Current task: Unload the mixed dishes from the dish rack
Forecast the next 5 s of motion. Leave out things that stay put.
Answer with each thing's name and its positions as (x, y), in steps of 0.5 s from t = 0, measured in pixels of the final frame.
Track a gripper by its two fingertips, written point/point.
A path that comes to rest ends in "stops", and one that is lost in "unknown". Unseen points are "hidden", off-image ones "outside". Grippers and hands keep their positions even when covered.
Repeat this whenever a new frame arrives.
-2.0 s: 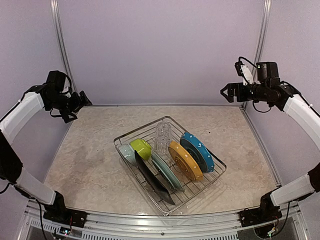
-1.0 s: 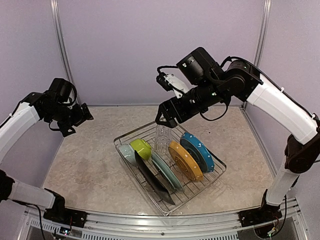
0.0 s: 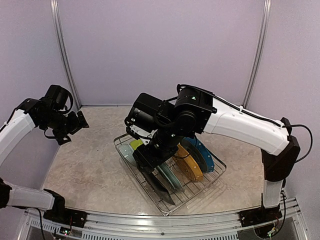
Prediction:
black square floral plate: (154, 179) (154, 179) (154, 179) (154, 179) (155, 179) (155, 169) (158, 138) (158, 99) (157, 95) (151, 106) (150, 110)
robot's left gripper: (71, 139)/(88, 126) (69, 143)/(87, 131) (68, 145)/(85, 132) (67, 150)/(83, 137) (67, 151)/(83, 138) (68, 149)/(84, 136) (70, 143)/(86, 129) (69, 120)/(85, 105) (73, 109)/(87, 92) (94, 100)/(106, 83) (117, 107)/(124, 97)
robot's right gripper: (139, 170)/(153, 160) (138, 177)/(149, 170) (143, 182)/(153, 176) (146, 182)/(151, 179) (148, 180)/(150, 179) (147, 168)/(149, 168) (152, 142)/(155, 141) (153, 103)/(155, 101) (155, 105)/(156, 103) (154, 121)/(154, 119) (152, 121)/(152, 119)

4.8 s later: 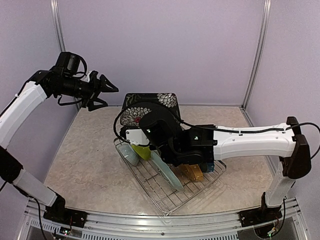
black square floral plate: (150, 111) (150, 108) (150, 106) (150, 103) (148, 102) (140, 102) (107, 99) (87, 113) (85, 126) (86, 128) (90, 127)
robot's left gripper: (108, 104)/(118, 91) (125, 108)/(130, 101) (133, 106)/(133, 106) (133, 104)/(134, 103) (131, 105)/(132, 105) (124, 105)/(124, 104) (93, 104)/(94, 103) (72, 120)/(73, 119) (73, 137)/(73, 136) (77, 138)/(77, 138) (85, 138)/(85, 135)
robot's right gripper: (152, 122)/(152, 120) (152, 119)/(152, 117) (151, 117)/(151, 114) (152, 114)/(152, 112) (151, 116)/(153, 102) (151, 116)/(157, 92) (156, 115)/(168, 89) (164, 119)/(180, 95) (167, 127)/(184, 103) (170, 125)/(190, 102) (172, 126)/(192, 104)

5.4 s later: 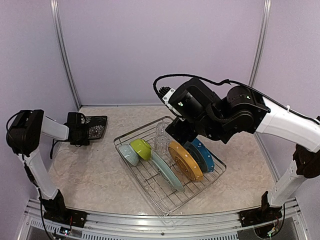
pale teal round plate: (167, 170) (167, 170) (167, 170) (167, 170) (167, 170) (167, 170) (167, 170) (167, 169) (165, 153) (159, 124) (156, 106)
robot's left gripper: (87, 140)/(87, 129) (82, 139)/(84, 121) (74, 132)/(80, 113) (66, 138)/(73, 119) (65, 142)/(72, 123) (66, 144)/(73, 125) (66, 143)/(74, 124) (67, 142)/(75, 123) (68, 140)/(76, 121) (70, 127)/(79, 108) (72, 107)/(82, 89)
robot's right gripper: (171, 128)/(191, 105) (167, 132)/(188, 111) (161, 157)/(178, 142) (155, 171)/(171, 159) (160, 179)/(172, 169) (159, 178)/(167, 172) (162, 175)/(164, 173) (162, 172)/(165, 170) (159, 158)/(162, 156) (154, 133)/(157, 131) (156, 112)/(158, 108)

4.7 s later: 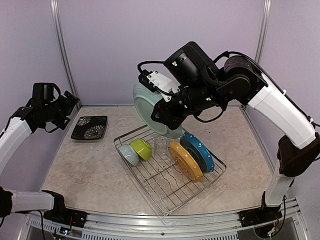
pale teal round plate: (157, 110) (156, 104) (154, 113) (153, 112) (152, 112) (151, 113) (144, 111) (122, 104) (97, 107) (86, 114) (85, 119)
robot's left gripper: (69, 118)/(79, 100) (76, 107)/(85, 89) (93, 97)/(101, 83) (117, 104)/(123, 96) (126, 110)/(131, 105) (131, 110)/(132, 109) (124, 109)/(125, 108) (104, 101)/(104, 101) (77, 113)/(78, 112) (69, 117)/(69, 116) (71, 123)/(71, 123)
robot's right gripper: (153, 117)/(156, 115) (158, 117)/(159, 113) (156, 126)/(156, 122) (154, 124)/(154, 120) (154, 124)/(154, 120) (154, 125)/(154, 121) (155, 128)/(155, 109) (158, 127)/(164, 100) (163, 119)/(180, 93) (171, 119)/(193, 97) (181, 111)/(206, 96)

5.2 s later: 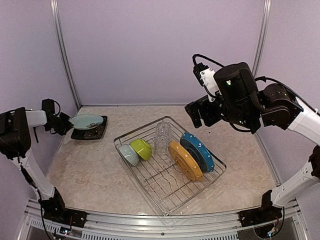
yellow polka-dot plate: (186, 161) (186, 161) (186, 161) (186, 161) (186, 161) (186, 161) (186, 161) (186, 161) (186, 161) (187, 161) (186, 151)
robot's left gripper: (72, 126)/(72, 125) (75, 127)/(75, 126) (75, 129)/(77, 124) (74, 130)/(80, 120) (71, 127)/(82, 115) (61, 112)/(74, 99) (58, 112)/(71, 98) (53, 111)/(67, 97) (53, 113)/(67, 99) stops
robot's right gripper: (186, 108)/(211, 95) (186, 109)/(210, 98) (184, 110)/(208, 100) (184, 114)/(207, 103) (178, 121)/(200, 109) (176, 138)/(196, 127) (175, 156)/(194, 145) (181, 163)/(194, 156) (181, 164)/(189, 159) (183, 161)/(187, 159) (181, 151)/(185, 148)

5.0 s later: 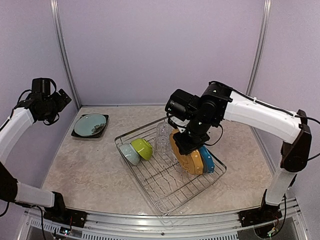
yellow polka-dot plate: (186, 152) (179, 140) (176, 103) (163, 110) (160, 114) (161, 112) (161, 113) (152, 111) (123, 94) (99, 100) (86, 108)
robot's left gripper: (56, 113)/(69, 99) (56, 108)/(68, 92) (64, 100)/(76, 83) (90, 94)/(101, 79) (122, 100)/(133, 91) (136, 108)/(142, 104) (140, 108)/(141, 107) (131, 109)/(133, 108) (108, 96)/(109, 94) (79, 105)/(80, 104) (63, 116)/(64, 114)
robot's right gripper: (181, 152)/(186, 150) (175, 142)/(180, 140) (172, 110)/(176, 106) (163, 119)/(164, 113) (161, 126)/(161, 120) (161, 123)/(161, 118) (162, 126)/(162, 120) (163, 128)/(167, 108) (163, 128)/(170, 103) (165, 128)/(176, 102) (167, 130)/(182, 104)

